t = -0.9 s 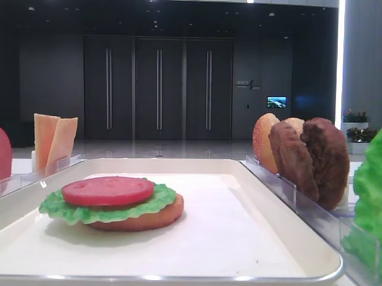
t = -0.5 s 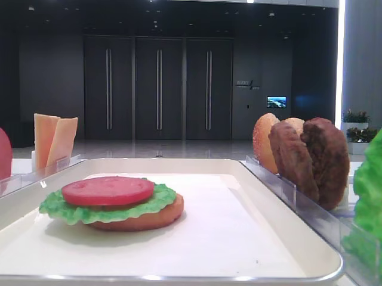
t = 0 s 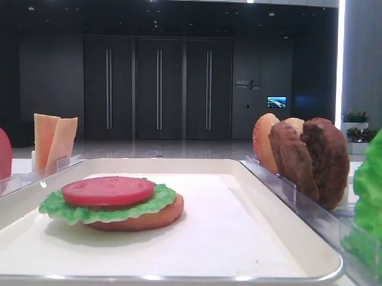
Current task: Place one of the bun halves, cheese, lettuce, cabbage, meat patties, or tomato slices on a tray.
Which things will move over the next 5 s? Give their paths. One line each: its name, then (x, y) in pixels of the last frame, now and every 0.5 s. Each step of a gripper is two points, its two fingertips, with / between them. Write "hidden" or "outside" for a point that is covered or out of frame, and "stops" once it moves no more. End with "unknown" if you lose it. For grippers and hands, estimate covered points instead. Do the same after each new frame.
brown meat patty: (294, 162) (294, 162) (294, 162) (294, 162) (294, 162) (294, 162) (250, 149) (171, 126) (92, 103) (81, 113) (91, 134)
robot's right gripper: outside outside outside (376, 75)/outside (259, 90)/(281, 90) (257, 121)/(283, 119) (270, 155)/(293, 151) (241, 105)/(250, 104) (103, 84)/(112, 90) (92, 115)/(101, 122) (98, 117)/(106, 124)

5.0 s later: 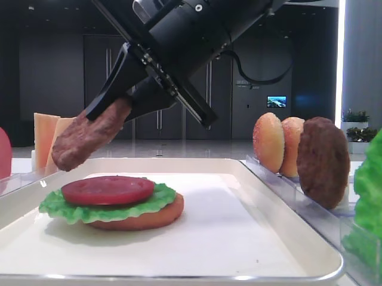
brown meat patty: (91, 134) (98, 152) (101, 157) (104, 154) (115, 167) (123, 177) stops
robot's right gripper: (98, 117)/(106, 124) (104, 132)/(112, 139) (108, 139)/(117, 145) (109, 136)/(118, 142) (107, 137)/(134, 155) (143, 156)/(173, 168) (158, 104)/(187, 115) (263, 72)/(289, 75) outside outside outside

